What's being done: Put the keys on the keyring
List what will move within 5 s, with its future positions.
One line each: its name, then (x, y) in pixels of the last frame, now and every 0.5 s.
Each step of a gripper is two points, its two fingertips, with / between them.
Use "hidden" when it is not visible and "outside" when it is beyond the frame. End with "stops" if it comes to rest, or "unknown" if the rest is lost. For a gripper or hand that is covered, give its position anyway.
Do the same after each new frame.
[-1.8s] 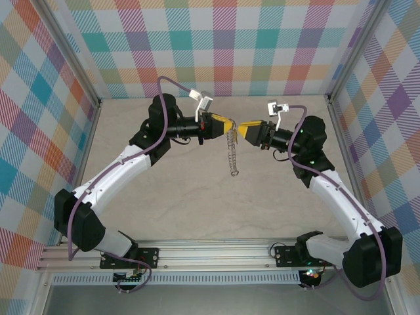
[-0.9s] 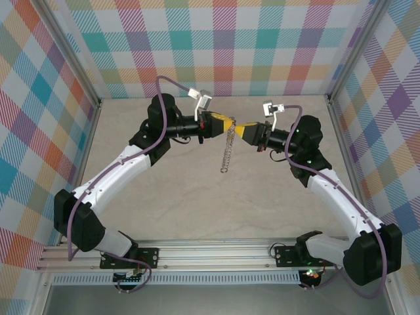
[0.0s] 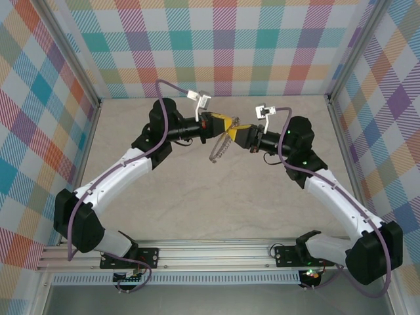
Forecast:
large metal keyring: (224, 140) (232, 145) (231, 142) (231, 142) (230, 143) (229, 143) (227, 149) (226, 152) (226, 151) (227, 149) (229, 148)
key with yellow tag: (232, 132) (240, 135) (234, 135) (235, 135) (235, 135) (235, 136) (233, 138) (232, 140) (233, 141) (233, 141) (232, 136)
robot's left gripper: (231, 121)/(231, 121) (233, 120)/(233, 120) (233, 119)/(233, 119) (233, 119)/(233, 119) (233, 119)/(233, 119) (223, 117)/(227, 121) (219, 118)/(221, 122) (226, 130)/(227, 133) (228, 132)/(228, 133) (230, 130)/(230, 130) (228, 124)/(228, 124)
robot's right gripper: (229, 132)/(231, 130) (246, 131)/(249, 128) (239, 125)/(241, 123) (237, 123)/(238, 121) (236, 121)/(236, 121) (236, 121)/(236, 121) (232, 130)/(232, 129) (231, 130)/(231, 129) (230, 131)/(230, 131) (237, 131)/(238, 128) (242, 133)/(245, 129)

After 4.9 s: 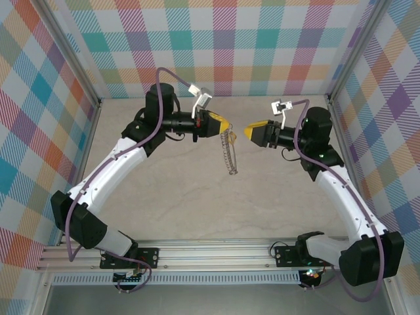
large metal keyring: (229, 149) (228, 146) (224, 144) (224, 145) (219, 142) (226, 142) (224, 143) (221, 144) (220, 141) (218, 139) (225, 143)
key with yellow tag: (232, 136) (231, 135) (230, 132) (227, 135) (224, 133) (224, 133) (224, 134) (224, 135) (224, 133) (225, 131) (231, 134)
robot's right gripper: (245, 131)/(248, 127) (231, 140)/(233, 135) (229, 138)/(229, 138) (224, 143)/(224, 143) (215, 149)/(216, 147) (233, 158)/(237, 151) (229, 142)/(237, 136) (222, 137)/(227, 131) (220, 135)/(220, 134) (218, 134)/(219, 133) (234, 138)/(239, 132)

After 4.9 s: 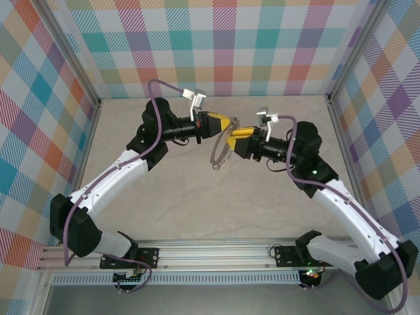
large metal keyring: (224, 143) (229, 145) (225, 146) (228, 144) (232, 142) (237, 141) (234, 143) (229, 146) (231, 147) (229, 154) (227, 154)
key with yellow tag: (230, 133) (232, 136) (230, 136) (230, 137) (234, 135) (242, 134) (239, 136) (237, 138) stops
robot's left gripper: (229, 121)/(229, 121) (229, 121)/(229, 121) (229, 121)/(229, 121) (229, 121)/(229, 121) (228, 120)/(229, 122) (220, 116)/(224, 123) (223, 121)/(226, 127) (222, 120)/(224, 126) (224, 123)/(225, 128) (227, 123)/(228, 127) (230, 124)/(231, 127)
robot's right gripper: (229, 139)/(233, 133) (235, 129)/(240, 126) (232, 124)/(235, 122) (231, 122)/(232, 122) (232, 123)/(232, 123) (239, 124)/(239, 124) (236, 129)/(236, 129) stops

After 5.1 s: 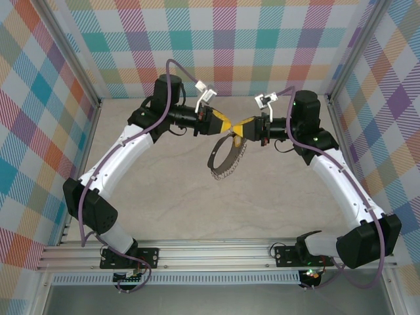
large metal keyring: (227, 154) (229, 152) (228, 151) (229, 150) (229, 150) (229, 150) (228, 151) (231, 150) (235, 149) (231, 148) (229, 146)
robot's left gripper: (230, 125)/(231, 127) (234, 129)/(234, 131) (221, 113)/(224, 117) (224, 120)/(225, 125) (225, 123)/(226, 127) (228, 126)/(229, 130) (231, 129)/(232, 131) (233, 129)/(233, 129) (235, 126)/(235, 126) stops
robot's right gripper: (234, 129)/(234, 129) (234, 129)/(234, 129) (234, 131)/(234, 131) (234, 130)/(234, 130) (234, 129)/(234, 128) (233, 129)/(234, 128) (233, 129)/(234, 128) (234, 128)/(234, 128) (250, 129)/(253, 126) (245, 132)/(249, 128) (232, 137)/(235, 134)

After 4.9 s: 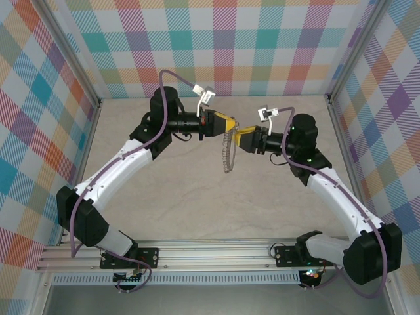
large metal keyring: (230, 146) (225, 147) (220, 147) (214, 147) (206, 146) (222, 144) (221, 148) (226, 146) (234, 142) (230, 151) (227, 145)
key with yellow tag: (236, 135) (233, 135) (231, 135) (228, 135) (225, 137) (232, 135) (234, 136) stops
robot's right gripper: (233, 137)/(236, 134) (232, 136)/(232, 136) (222, 137)/(222, 137) (224, 140)/(224, 140) (220, 143)/(220, 143) (221, 145)/(222, 143) (243, 139)/(244, 135) (240, 124)/(242, 121) (237, 122)/(238, 120) (234, 122)/(235, 121) (234, 123)/(234, 122)

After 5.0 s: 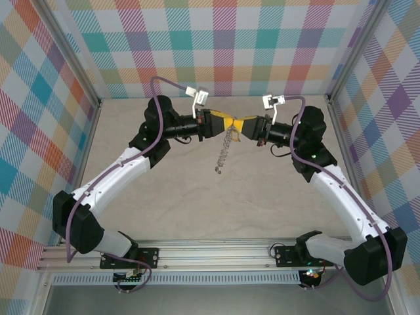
large metal keyring: (227, 145) (229, 144) (227, 151) (226, 155) (226, 157) (224, 153) (225, 155) (227, 154) (232, 138) (232, 140) (227, 146)
key with yellow tag: (236, 134) (235, 138) (234, 142) (233, 144) (233, 144) (232, 143) (232, 142) (233, 142) (232, 133) stops
robot's left gripper: (231, 119)/(233, 121) (224, 117)/(228, 121) (222, 121)/(226, 126) (222, 125)/(225, 130) (221, 126)/(223, 131) (225, 128)/(225, 132) (228, 127)/(229, 131) (230, 130)/(230, 130) (230, 122)/(230, 122) stops
robot's right gripper: (234, 123)/(234, 122) (233, 128)/(233, 128) (231, 135)/(231, 134) (231, 135)/(231, 135) (232, 135)/(232, 135) (231, 134)/(231, 134) (231, 133)/(231, 133) (231, 132)/(232, 131) (234, 137)/(235, 135) (233, 134)/(235, 131) (232, 131)/(232, 131)

